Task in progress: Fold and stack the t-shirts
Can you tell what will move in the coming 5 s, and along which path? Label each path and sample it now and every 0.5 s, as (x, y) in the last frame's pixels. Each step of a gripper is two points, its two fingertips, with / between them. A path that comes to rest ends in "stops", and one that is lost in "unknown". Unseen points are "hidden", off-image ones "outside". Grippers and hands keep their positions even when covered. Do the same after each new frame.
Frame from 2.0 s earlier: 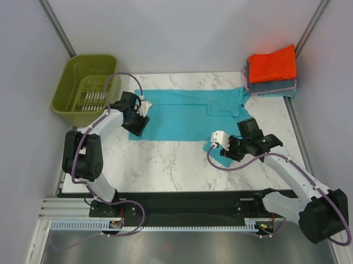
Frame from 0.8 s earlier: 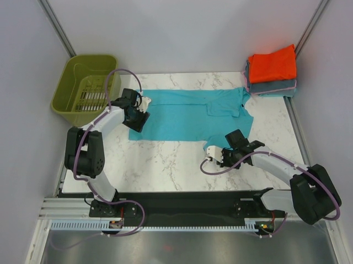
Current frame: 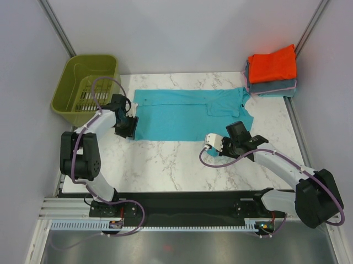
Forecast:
teal t-shirt: (194, 117) (194, 117) (193, 116) (192, 114) (191, 111) (192, 107) stops
robot's left gripper: (127, 137)/(134, 138) (129, 139)/(134, 140) (131, 139)/(131, 139) (131, 127)/(131, 127) (131, 117)/(131, 117) (133, 100)/(133, 100) (127, 99)/(134, 100) (137, 96)/(143, 97) (145, 111)/(150, 112) (146, 113)/(151, 114) (143, 114)/(154, 117)
robot's right gripper: (226, 152)/(226, 152) (226, 152)/(226, 152) (227, 151)/(227, 151) (235, 125)/(235, 125) (238, 106)/(238, 106) (233, 84)/(233, 84) (228, 83)/(234, 76) (230, 81)/(243, 76) (218, 104)/(228, 102) (212, 101)/(222, 101) (209, 83)/(220, 82)

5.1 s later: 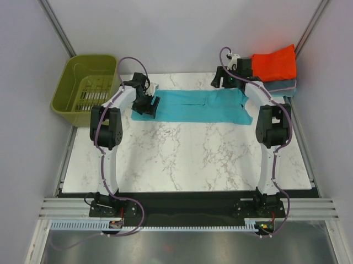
teal t-shirt: (192, 106) (192, 106) (191, 109) (190, 112) (187, 115) (184, 116) (182, 117) (181, 127) (182, 131) stops
robot's left gripper: (142, 114)/(154, 117) (142, 108)/(155, 112) (141, 113)/(154, 117) (144, 130)/(157, 137) (148, 139)/(160, 148) (146, 126)/(158, 133) (148, 129)/(159, 134) (156, 149)/(166, 157) (167, 164)/(175, 175) (177, 162)/(183, 175) (173, 146)/(181, 162)
robot's right gripper: (212, 84)/(223, 84) (222, 97)/(234, 97) (220, 102)/(231, 102) (214, 94)/(225, 94) (200, 92)/(212, 90) (212, 94)/(225, 95) (208, 99)/(220, 100) (197, 96)/(208, 96) (188, 96)/(199, 96) (186, 94)/(197, 94) (200, 81)/(213, 80)

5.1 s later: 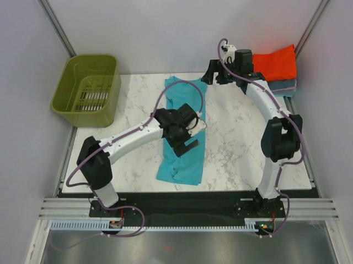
teal t-shirt: (184, 131) (184, 131) (184, 131) (184, 131) (184, 131) (184, 130) (185, 118) (185, 110) stops
robot's left gripper: (171, 138)/(181, 154) (155, 153)/(169, 153) (157, 172)/(169, 167) (156, 175)/(166, 171) (159, 178)/(167, 174) (165, 179)/(166, 178) (169, 156)/(169, 156) (169, 118)/(169, 118) (165, 111)/(173, 108) (157, 138)/(166, 135) (159, 142)/(167, 138)
robot's right gripper: (202, 81)/(215, 79) (206, 155)/(215, 163) (203, 172)/(212, 180) (197, 176)/(206, 183) (195, 178)/(201, 182) (198, 179)/(198, 179) (201, 152)/(201, 152) (200, 115)/(200, 115) (199, 108)/(203, 111) (208, 137)/(212, 142) (202, 134)/(207, 139)

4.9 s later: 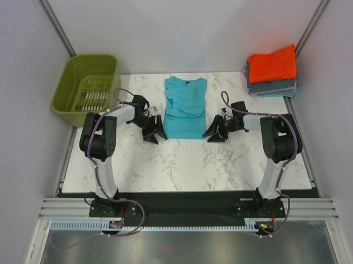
teal t-shirt: (185, 108) (185, 108) (185, 108) (189, 113) (192, 119) (193, 121) (192, 119) (192, 117) (191, 117) (191, 117) (191, 114)
robot's left gripper: (158, 143)/(167, 139) (165, 136)/(170, 133) (166, 136)/(168, 134) (165, 128)/(167, 127) (165, 151)/(172, 147) (174, 150)/(177, 149) (175, 143)/(175, 143) (175, 139)/(175, 139) (175, 121)/(175, 121) (177, 108)/(177, 108) (168, 92)/(180, 92)
robot's right gripper: (203, 136)/(208, 141) (201, 133)/(205, 138) (203, 136)/(203, 136) (206, 130)/(206, 130) (209, 144)/(209, 144) (209, 143)/(209, 143) (211, 140)/(211, 140) (212, 132)/(212, 132) (213, 124)/(213, 124) (211, 108)/(211, 108) (208, 94)/(215, 97)

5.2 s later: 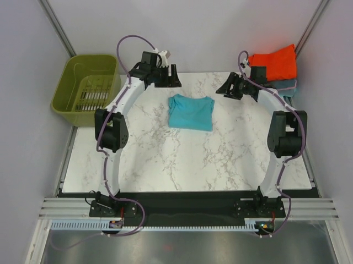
teal t-shirt: (191, 113) (191, 113) (191, 113) (190, 113) (190, 112) (202, 101) (231, 81) (241, 69) (247, 61) (257, 54) (259, 65)
robot's left gripper: (170, 86)/(181, 86) (183, 111)/(191, 111) (183, 118)/(191, 117) (182, 118)/(191, 117) (182, 118)/(191, 117) (173, 106)/(184, 107) (169, 104)/(180, 106) (170, 105)/(181, 107) (175, 107)/(185, 110) stops
robot's right gripper: (216, 93)/(224, 96) (212, 112)/(217, 118) (204, 113)/(208, 118) (200, 113)/(204, 117) (198, 113)/(199, 114) (208, 100)/(208, 100) (233, 74)/(233, 74) (248, 54)/(248, 54) (254, 45)/(254, 45) (269, 41)/(269, 41) (270, 61)/(270, 61)

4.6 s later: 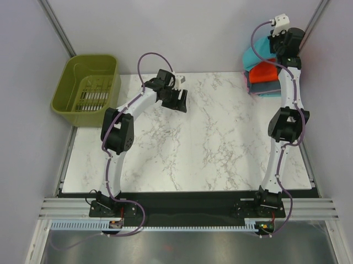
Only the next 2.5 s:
teal t-shirt: (259, 53) (260, 66) (268, 68) (273, 66) stops
robot's left gripper: (175, 109)/(186, 112) (176, 109)/(187, 112) (176, 109)/(187, 112) (180, 111)/(191, 114) (175, 82)/(188, 89) (157, 77)/(173, 81)
robot's right gripper: (272, 39)/(272, 39) (271, 64)/(271, 64) (286, 71)/(286, 71) (294, 62)/(294, 62) (288, 46)/(309, 45) (234, 76)/(251, 77)

